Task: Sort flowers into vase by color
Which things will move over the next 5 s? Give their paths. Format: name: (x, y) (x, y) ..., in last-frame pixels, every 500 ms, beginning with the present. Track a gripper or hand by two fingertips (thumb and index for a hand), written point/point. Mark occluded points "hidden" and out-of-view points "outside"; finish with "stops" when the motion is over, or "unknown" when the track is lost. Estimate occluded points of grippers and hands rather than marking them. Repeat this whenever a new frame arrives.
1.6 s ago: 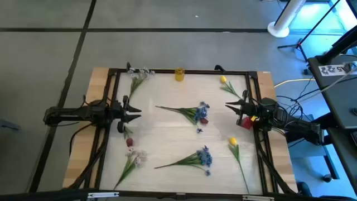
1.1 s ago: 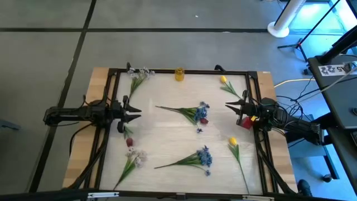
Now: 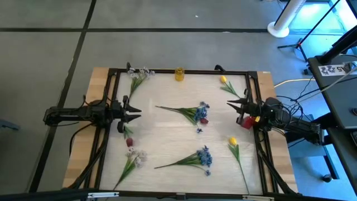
yellow tulip: (234, 93) (234, 93) (234, 93) (234, 93) (234, 93) (233, 92) (225, 89) (204, 78) (185, 68) (184, 58) (184, 47)
robot's right gripper: (227, 104)/(227, 102) (226, 107)/(226, 106) (223, 92)/(224, 91) (223, 86)/(227, 84) (228, 88)/(234, 85) (223, 85)/(227, 84) (220, 83)/(221, 83) (196, 68)/(196, 68) (181, 57)/(181, 57) (185, 36)/(186, 36) (186, 34)/(186, 34)

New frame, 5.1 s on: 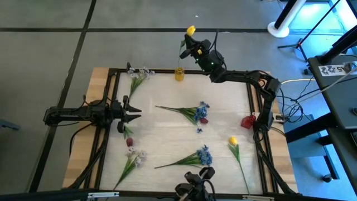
yellow glass vase: (180, 74) (176, 82) (173, 91) (172, 94) stops
yellow tulip: (184, 45) (186, 52) (189, 59) (199, 69) (213, 81) (228, 93) stops
human hand: outside outside outside outside outside outside (194, 200)/(196, 192) (186, 194)/(198, 186) (176, 186)/(201, 179) (169, 194)/(190, 181) (173, 194)/(192, 187)
robot's left gripper: (141, 112)/(141, 116) (141, 112)/(141, 116) (141, 112)/(141, 116) (141, 112)/(141, 116) (141, 112)/(141, 116) (141, 112)/(141, 116) (141, 112)/(141, 116) (141, 109)/(141, 112) (140, 104)/(141, 108) (139, 93)/(140, 96) (145, 90)/(147, 92)
robot's right gripper: (186, 34)/(186, 34) (184, 38)/(184, 38) (180, 42)/(180, 42) (205, 73)/(206, 73) (219, 85)/(220, 85) (218, 84)/(223, 80) (189, 86)/(190, 74) (183, 84)/(179, 73) (184, 82)/(176, 73) (182, 91)/(172, 84) (177, 98)/(167, 89)

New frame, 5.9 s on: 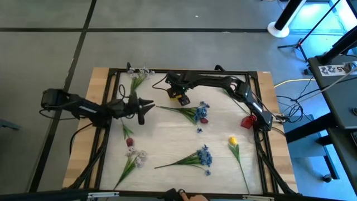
yellow glass vase: (173, 95) (171, 95) (177, 84) (182, 88) (186, 93) (186, 95) (187, 96) (186, 99) stops
robot's left gripper: (154, 101)/(155, 104) (153, 114)/(153, 118) (154, 120)/(153, 124) (162, 118)/(162, 122) (168, 108)/(169, 111) (177, 99)/(178, 102) (181, 96)/(182, 99) (178, 95)/(179, 100) (181, 96)/(180, 102) (176, 92)/(177, 97) (179, 96)/(179, 100)
robot's right gripper: (179, 100)/(176, 91) (174, 102)/(172, 93) (173, 92)/(174, 83) (178, 91)/(183, 83) (181, 96)/(186, 89) (183, 99)/(187, 91) (183, 99)/(188, 91) (182, 102)/(186, 93) stops

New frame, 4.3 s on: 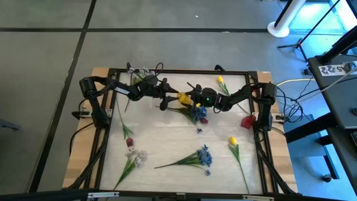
yellow glass vase: (185, 99) (185, 99) (184, 100) (186, 95) (189, 90) (191, 85) stops
yellow tulip: (228, 93) (228, 93) (228, 93) (228, 93) (228, 93) (228, 93) (228, 93) (228, 93) (228, 93) (215, 80) (203, 66)
robot's left gripper: (179, 94)/(179, 99) (179, 96)/(179, 101) (181, 97)/(181, 101) (180, 95)/(181, 99) (177, 91)/(177, 95) (177, 103)/(176, 108) (174, 111)/(174, 115) (166, 124)/(165, 129) (164, 134)/(163, 139) (166, 130)/(164, 135) (165, 114)/(164, 119)
robot's right gripper: (181, 104)/(184, 95) (181, 104)/(184, 95) (180, 104)/(183, 95) (179, 105)/(183, 94) (180, 102)/(185, 91) (182, 86)/(188, 77) (181, 77)/(188, 68) (208, 79)/(217, 73) (223, 89)/(229, 86) (224, 86)/(225, 86) (202, 63)/(203, 63)

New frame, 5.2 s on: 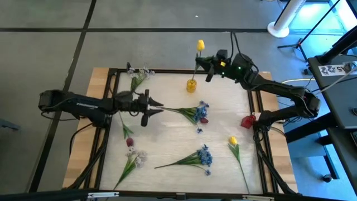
yellow tulip: (197, 60) (189, 64) (196, 55) (195, 59) (196, 64) (198, 63) stops
yellow tulip: (238, 160) (238, 160) (238, 160) (238, 160) (238, 160) (238, 160) (238, 160) (238, 160) (229, 143) (213, 116) (197, 89)
robot's left gripper: (164, 107)/(164, 112) (162, 90)/(163, 95) (162, 91)/(163, 95) (162, 93)/(163, 98) (155, 98)/(156, 103) (153, 108)/(153, 113) (154, 129)/(152, 135) (157, 136)/(155, 142) (154, 144)/(151, 150) stops
robot's right gripper: (197, 58)/(197, 58) (189, 60)/(189, 60) (196, 51)/(196, 51) (195, 53)/(195, 53) (193, 62)/(196, 59) (203, 71)/(210, 64) (206, 102)/(212, 94) (231, 148)/(238, 143) (233, 152)/(239, 149) (226, 142)/(227, 142) (196, 83)/(196, 83)

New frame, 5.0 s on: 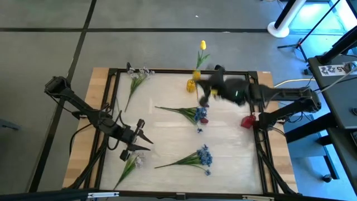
yellow tulip: (199, 63) (196, 64) (193, 65) (190, 66) (192, 66) stops
yellow tulip: (197, 89) (197, 79) (196, 69) (196, 59) (195, 63) (194, 67) (192, 71) (194, 70) stops
robot's left gripper: (153, 144)/(150, 150) (155, 141)/(153, 146) (156, 112)/(156, 117) (152, 101)/(153, 106) (154, 107)/(154, 112) (155, 108)/(155, 113) (155, 108)/(155, 113) (154, 108)/(155, 113) (158, 116)/(157, 123) (172, 109)/(172, 114) (176, 106)/(177, 111)
robot's right gripper: (196, 83)/(196, 83) (194, 51)/(194, 50) (195, 51)/(195, 51) (197, 50)/(197, 50) (193, 55)/(193, 55) (195, 56)/(195, 56) (191, 63)/(191, 62) (194, 66)/(199, 62) (198, 97)/(205, 89) (209, 127)/(214, 118) (209, 126)/(214, 117)

